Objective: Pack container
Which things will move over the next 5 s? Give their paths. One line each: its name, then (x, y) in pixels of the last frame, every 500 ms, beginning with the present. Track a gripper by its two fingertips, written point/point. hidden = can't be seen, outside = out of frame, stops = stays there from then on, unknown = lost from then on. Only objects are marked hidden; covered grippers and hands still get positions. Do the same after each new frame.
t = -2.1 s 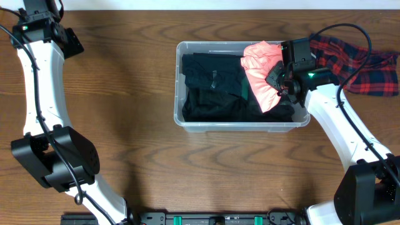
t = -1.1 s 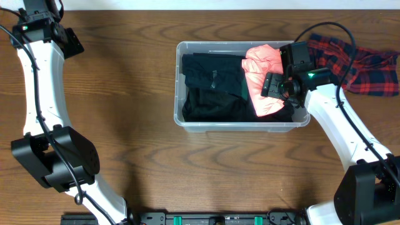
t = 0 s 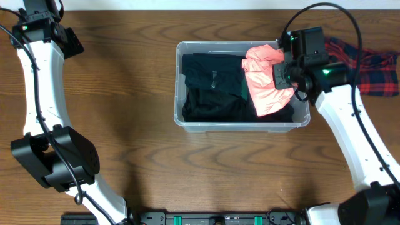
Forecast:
robot's right gripper: (283, 71)/(283, 71) (283, 94)/(283, 94) (284, 91)/(284, 91) (292, 58)/(292, 58) (270, 68)/(270, 68) (264, 76)/(264, 76) (279, 68)/(279, 68) (272, 96)/(275, 95) (269, 102)/(274, 101) (268, 85)/(279, 83) (268, 82)/(281, 80)

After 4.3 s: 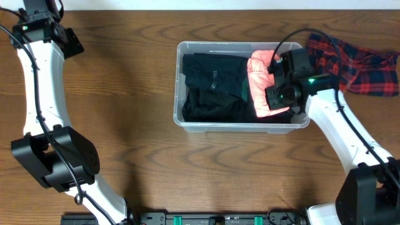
robot's right gripper: (270, 97)/(276, 96) (268, 83)/(281, 80) (269, 83)/(285, 80) (268, 86)/(288, 82) (313, 64)/(337, 66) (369, 62)/(371, 63) (373, 59)/(373, 59) (397, 67)/(397, 67) (382, 82)/(382, 82) (372, 97)/(372, 97) (365, 98)/(365, 98)

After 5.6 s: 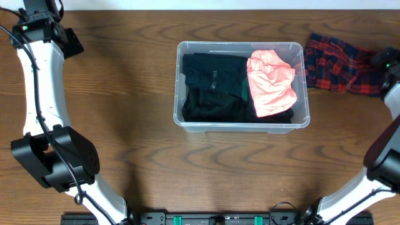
red and navy plaid garment: (351, 66) (348, 67) (346, 72) (345, 84) (342, 90) (341, 91) (341, 91) (340, 90) stops
robot's right gripper: (389, 50)/(389, 50) (370, 65)/(370, 65) (367, 80)/(367, 80) (357, 96)/(357, 96) (353, 97)/(353, 97) (369, 99)/(386, 113) (366, 109)/(388, 132) (355, 110)/(375, 133) (357, 110)/(371, 126) (357, 110)/(365, 121) (359, 113)/(359, 113)

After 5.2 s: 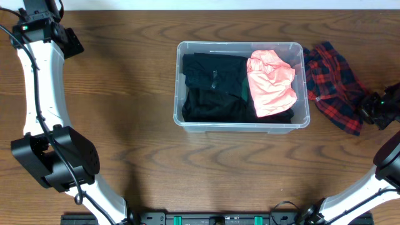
red and navy plaid garment: (338, 88) (348, 77) (356, 60) (340, 28) (270, 36) (242, 44) (215, 52) (210, 56) (210, 58) (208, 60) (209, 66)
robot's right gripper: (358, 112)/(359, 113) (357, 97)/(357, 97) (390, 57)/(391, 58) (352, 9)/(352, 9) (293, 33)/(294, 32) (258, 43)/(258, 42) (225, 39)/(225, 39) (222, 41)/(223, 40) (222, 43)/(222, 43) (215, 46)/(215, 46) (213, 52)/(215, 50)

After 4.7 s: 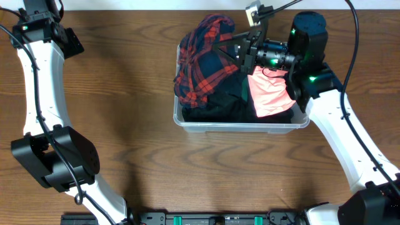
red and navy plaid garment: (207, 61) (211, 69) (218, 74) (227, 77) (234, 78) (237, 79) (237, 79) (237, 79) stops
robot's right gripper: (215, 46)/(215, 46) (220, 52)/(221, 52) (236, 59)/(236, 59) (251, 68)/(255, 67) (266, 76)/(276, 74) (280, 76)/(306, 73) (282, 54)/(290, 53) (272, 50)/(272, 50) (266, 75)/(266, 75) (267, 63)/(267, 63) (235, 46)/(236, 46)

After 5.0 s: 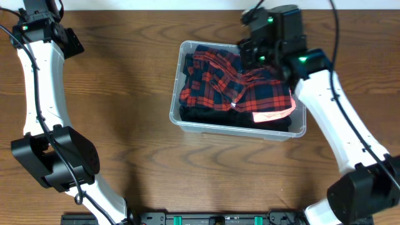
robot's right gripper: (235, 46)/(236, 46) (203, 78)/(205, 76) (209, 70)/(212, 68) (268, 93)/(275, 87) (290, 162)/(329, 128) (292, 169)/(330, 141) (300, 155)/(344, 130) (282, 134)/(321, 115) (268, 129)/(303, 112) (265, 128)/(300, 112) (264, 131)/(298, 116)

